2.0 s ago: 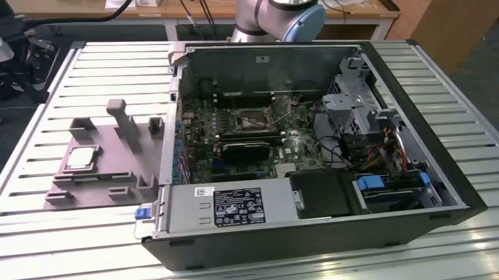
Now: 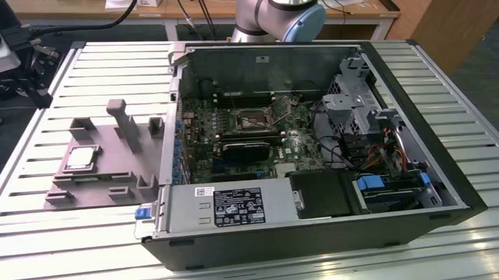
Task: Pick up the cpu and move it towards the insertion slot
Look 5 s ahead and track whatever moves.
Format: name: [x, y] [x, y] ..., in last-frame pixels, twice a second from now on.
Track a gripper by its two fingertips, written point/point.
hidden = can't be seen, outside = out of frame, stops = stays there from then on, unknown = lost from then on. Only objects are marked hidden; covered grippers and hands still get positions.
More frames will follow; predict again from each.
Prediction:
gripper: [51, 108]/[51, 108] [54, 112]/[53, 112] [56, 116]/[56, 116] [57, 121]/[57, 121] [56, 125]/[56, 125] [55, 130]/[55, 130] [53, 135]/[53, 135] [55, 138]/[55, 138] [58, 141]/[58, 141] [62, 143]/[62, 143] [67, 144]/[66, 144]

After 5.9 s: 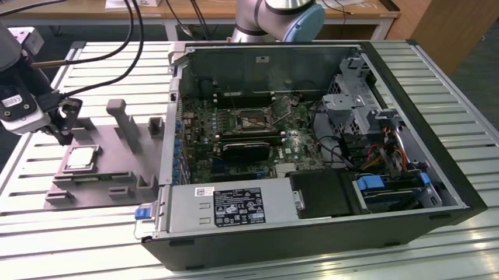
gripper: [72, 143]/[72, 143] [74, 146]/[74, 146] [75, 148]/[75, 148] [75, 151]/[75, 151] [77, 154]/[77, 154] [79, 156]/[79, 156] [80, 157]/[80, 157] [80, 157]/[79, 157] [86, 157]/[73, 158] [90, 156]/[68, 157] [93, 156]/[65, 157]

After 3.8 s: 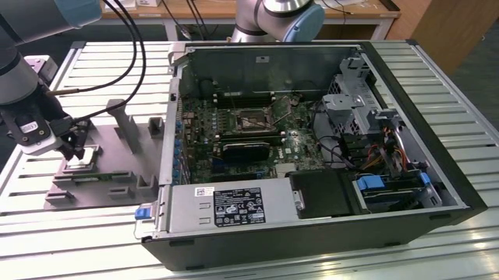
gripper: [82, 157]/[77, 157] [88, 157]/[71, 158] [92, 156]/[66, 157] [93, 156]/[65, 158] [95, 157]/[67, 159] [96, 158]/[69, 159] stops

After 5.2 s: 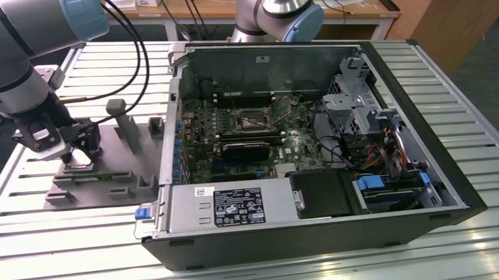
square silver CPU: [80, 157] [80, 157] [79, 156] [77, 153] [74, 150] [71, 146] [67, 141] [62, 135] [57, 130] [52, 124] [46, 117]
gripper: [96, 159]/[73, 161] [96, 159]/[74, 161] [95, 158]/[73, 160] [93, 156]/[71, 157] [91, 153]/[68, 154] [88, 149]/[65, 151] [85, 145]/[62, 147] [81, 140]/[57, 142] [77, 134]/[52, 136] [72, 128]/[46, 129] [67, 121]/[40, 123]

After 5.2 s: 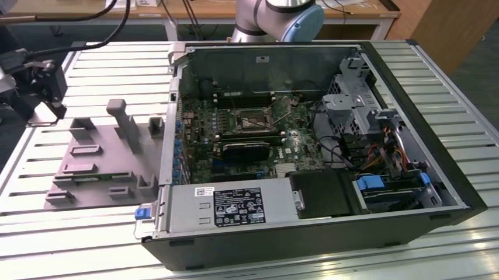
square silver CPU: [44, 114] [36, 107] [30, 99] [23, 92] [22, 89] [20, 86] [19, 83] [25, 83] [36, 82] [47, 82] [60, 81]
gripper: [65, 119]/[38, 120] [59, 112]/[32, 113] [54, 104]/[25, 106] [48, 97]/[18, 98] [43, 89]/[12, 91] [42, 89]/[11, 90] [45, 88]/[13, 90] [51, 88]/[20, 89] [60, 88]/[29, 89] [70, 88]/[40, 89] [82, 87]/[52, 89]

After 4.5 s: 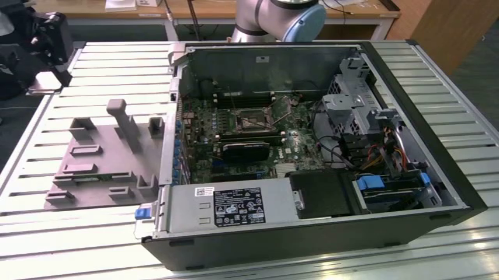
square silver CPU: [47, 82] [60, 81] [73, 81] [86, 80] [99, 80] [112, 79] [124, 79] [137, 78] [151, 78] [165, 77] [180, 77]
gripper: [70, 88]/[40, 89] [82, 87]/[52, 89] [95, 87]/[65, 88] [109, 87]/[79, 88] [122, 86]/[92, 87] [133, 86]/[104, 87] [145, 86]/[116, 87] [158, 86]/[129, 86] [171, 85]/[143, 86] [185, 85]/[157, 85] [199, 85]/[171, 85]

